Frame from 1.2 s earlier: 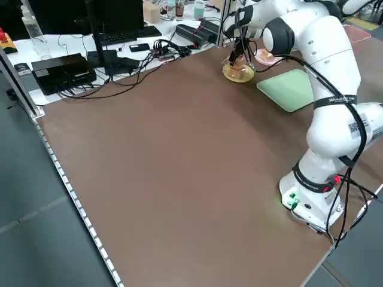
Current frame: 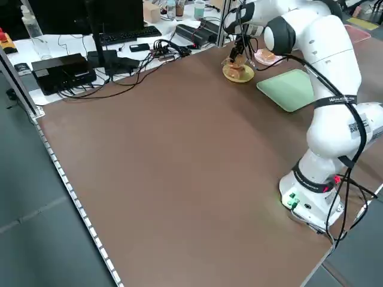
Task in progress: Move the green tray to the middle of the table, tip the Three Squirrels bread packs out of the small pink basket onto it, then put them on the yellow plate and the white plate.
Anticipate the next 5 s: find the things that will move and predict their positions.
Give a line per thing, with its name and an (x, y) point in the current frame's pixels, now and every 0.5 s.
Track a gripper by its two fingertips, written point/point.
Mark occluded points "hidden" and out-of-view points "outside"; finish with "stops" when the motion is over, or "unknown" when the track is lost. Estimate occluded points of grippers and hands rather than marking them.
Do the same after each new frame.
left gripper: (231, 62)/(248, 57) (231, 57)/(248, 51) (230, 51)/(248, 45) (219, 41)/(236, 36) (206, 30)/(220, 25) (198, 22)/(212, 18) (198, 20)/(214, 14) (203, 22)/(220, 16) (209, 25)/(225, 20) (210, 27)/(226, 22) (211, 29)/(227, 24)
right gripper: (266, 49)/(274, 53) (267, 47)/(275, 51) (267, 45)/(277, 49) (267, 45)/(277, 49) (266, 44)/(277, 48) (266, 44)/(276, 48) (265, 45)/(276, 48) (265, 45)/(276, 48) (265, 45)/(278, 48) (266, 45)/(280, 48) (266, 44)/(282, 48)

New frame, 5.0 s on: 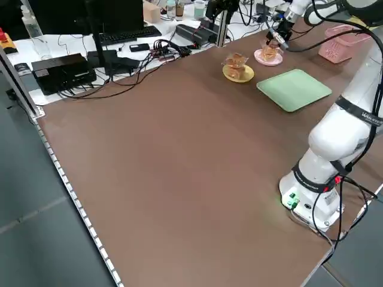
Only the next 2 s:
left gripper: (211, 29)/(227, 24) (213, 21)/(229, 16) (214, 14)/(231, 9) (212, 13)/(229, 8) (211, 12)/(227, 7)

